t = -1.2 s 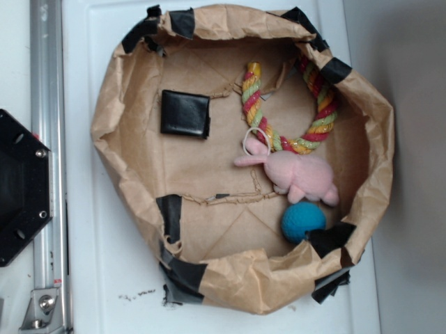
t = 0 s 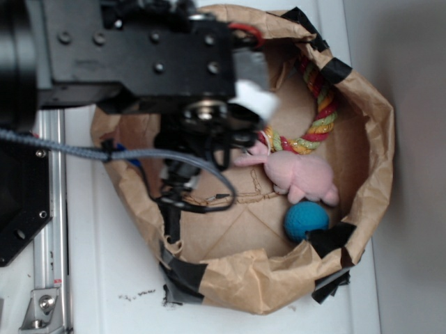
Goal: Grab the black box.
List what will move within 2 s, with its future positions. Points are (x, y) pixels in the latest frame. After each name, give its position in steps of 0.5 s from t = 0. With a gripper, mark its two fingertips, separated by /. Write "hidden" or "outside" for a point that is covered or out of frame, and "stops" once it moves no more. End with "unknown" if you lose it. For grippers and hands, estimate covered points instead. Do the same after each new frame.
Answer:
black robot gripper: (171, 115)/(216, 122) (163, 99)/(206, 107) (172, 97)/(214, 104) (185, 98)/(227, 104) (199, 99)/(240, 104)

